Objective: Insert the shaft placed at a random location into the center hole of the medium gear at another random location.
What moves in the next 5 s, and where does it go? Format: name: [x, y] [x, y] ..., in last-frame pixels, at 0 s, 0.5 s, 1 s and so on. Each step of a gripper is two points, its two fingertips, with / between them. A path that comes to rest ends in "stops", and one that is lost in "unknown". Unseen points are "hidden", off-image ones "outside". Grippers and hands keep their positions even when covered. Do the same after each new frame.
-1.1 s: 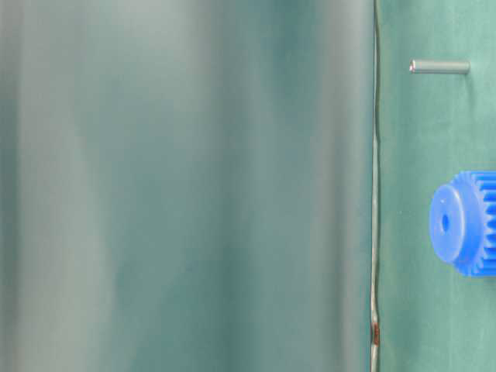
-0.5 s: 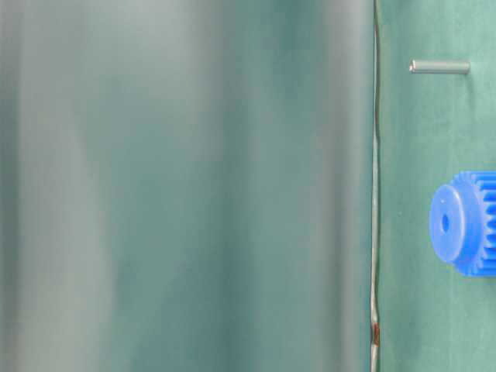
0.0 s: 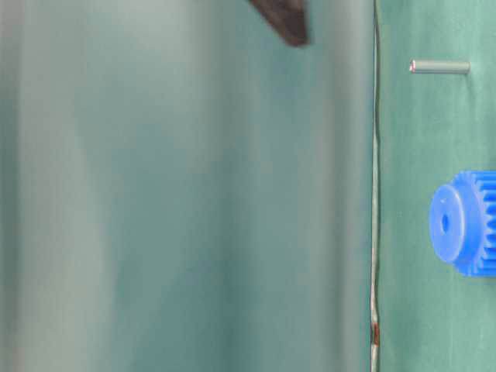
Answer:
silver metal shaft: [439, 67] [439, 67] [439, 67] [439, 66] [409, 68] [364, 69] [366, 87] [371, 139] [376, 191] [389, 222] [407, 221]
black robot gripper: [303, 43]/[295, 43] [392, 76]/[372, 70] [419, 80]/[403, 74] [417, 79]/[408, 76] [386, 80]/[381, 78] [341, 81]/[336, 79] [342, 100]/[337, 97] [345, 152]/[341, 149] [349, 204]/[345, 200] [360, 236]/[356, 231] [377, 237]/[373, 232]

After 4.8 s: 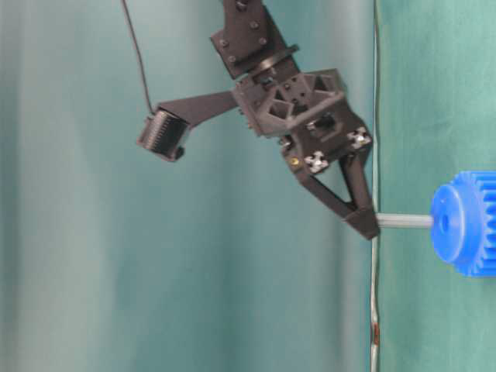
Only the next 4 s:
silver metal shaft: [403, 221] [412, 222] [397, 225] [411, 225] [427, 224] [448, 223] [465, 222] [467, 222] hidden
black robot gripper: [374, 235]/[370, 230] [384, 240]/[380, 236] [366, 240]/[362, 236] [381, 241]/[377, 236] [399, 240]/[395, 236] [421, 239]/[417, 234] [440, 237]/[436, 233] [442, 238]/[437, 233] [449, 243]/[432, 231]

